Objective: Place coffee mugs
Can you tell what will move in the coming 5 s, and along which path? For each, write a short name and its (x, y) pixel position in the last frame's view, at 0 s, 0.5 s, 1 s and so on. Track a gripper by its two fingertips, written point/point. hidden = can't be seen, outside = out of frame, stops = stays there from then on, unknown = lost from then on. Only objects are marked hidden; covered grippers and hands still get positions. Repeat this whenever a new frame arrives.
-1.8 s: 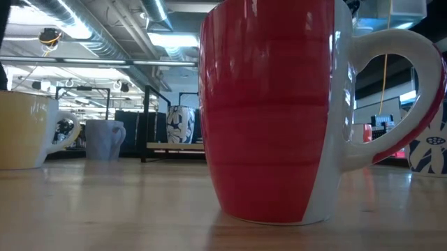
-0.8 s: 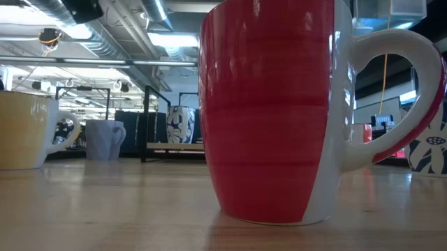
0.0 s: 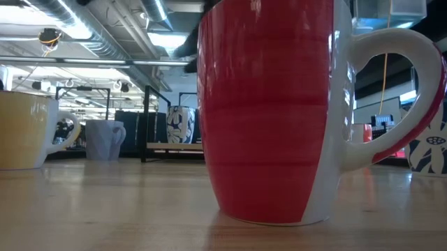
yellow and white mug: (29, 130) (29, 130) (29, 130) (28, 130) (27, 128) (30, 115) (38, 94) (45, 73) (92, 71) (149, 73) (206, 75)
robot's right gripper: (171, 46)/(180, 62) (103, 48)/(119, 63) (66, 90)/(86, 101) (51, 118)/(70, 128) (42, 113)/(50, 117) (41, 115)/(44, 116) (51, 89)/(55, 91) (70, 62)/(74, 64) (94, 31)/(97, 34) (152, 37)/(154, 39) (212, 59)/(214, 61)

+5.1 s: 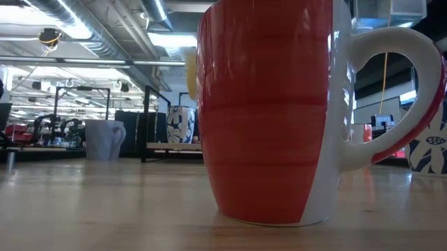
robot's left gripper: outside outside outside outside outside outside outside (166, 20)/(165, 12) (125, 65)/(130, 64) (112, 93)/(118, 92) (177, 37)/(180, 31)
robot's right gripper: (215, 65)/(217, 66) (220, 98)/(223, 99) (213, 112)/(215, 113) (215, 116)/(219, 117) (210, 118)/(219, 120) (211, 96)/(224, 99) (224, 39)/(234, 48) (269, 13)/(275, 24) outside/(285, 6) outside/(289, 9) (311, 12)/(315, 20)

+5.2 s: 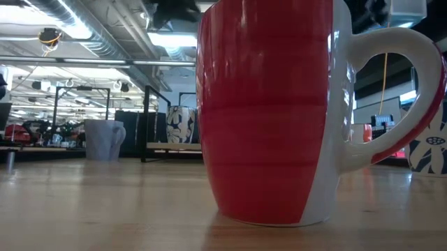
orange and white mug: (357, 142) (357, 142) (357, 142) (357, 142) (360, 142) (362, 136) (361, 89) (351, 69) (346, 59) hidden hidden
robot's left gripper: (197, 20)/(199, 13) (210, 28)/(213, 21) (210, 28)/(213, 20) (210, 28)/(213, 20) (210, 28)/(213, 20) (210, 28)/(213, 20) (211, 26)/(213, 19) (213, 23)/(215, 15) (215, 11)/(216, 1) (215, 3)/outside outside
robot's right gripper: (331, 35)/(337, 40) (344, 87)/(357, 91) (352, 107)/(360, 107) (362, 126)/(363, 123) (366, 136)/(364, 134) (366, 127)/(366, 126) (366, 79)/(366, 79) (373, 58)/(373, 58) (335, 60)/(335, 60) (336, 118)/(336, 118) (340, 120)/(331, 121)

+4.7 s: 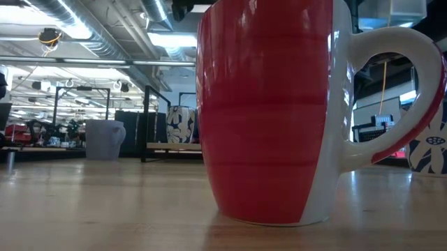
robot's left gripper: (216, 1)/outside outside outside outside outside outside outside outside outside outside outside
robot's right gripper: (338, 121)/(337, 121) (334, 97)/(320, 99) (355, 31)/(345, 39) (343, 16)/(354, 32) (326, 89)/(348, 106) (301, 124)/(320, 133) (307, 127)/(310, 128) (290, 101)/(293, 102) (238, 57)/(240, 58) (194, 61)/(195, 62) (192, 83)/(193, 85)

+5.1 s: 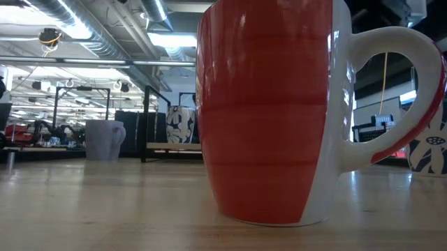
robot's right gripper: (191, 91)/(192, 92) (183, 96)/(184, 97) (182, 111)/(186, 115) (199, 117)/(210, 124) (224, 128)/(235, 136) (220, 102)/(235, 111) (237, 115)/(252, 120) (225, 111)/(242, 118) (225, 119)/(239, 122) (228, 118)/(231, 119) (238, 79)/(241, 80)

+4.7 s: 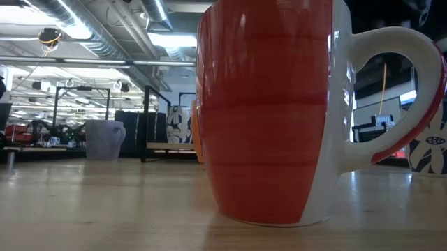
robot's left gripper: outside outside outside outside outside outside outside outside outside (165, 4)/outside (175, 9)/outside
robot's right gripper: (228, 107)/(231, 108) (243, 73)/(246, 74) (250, 91)/(253, 92) (251, 107)/(253, 108) (249, 114)/(251, 114) (245, 114)/(248, 114) (242, 113)/(253, 115) (243, 93)/(255, 95) (258, 23)/(265, 36) (395, 30)/(396, 45) outside

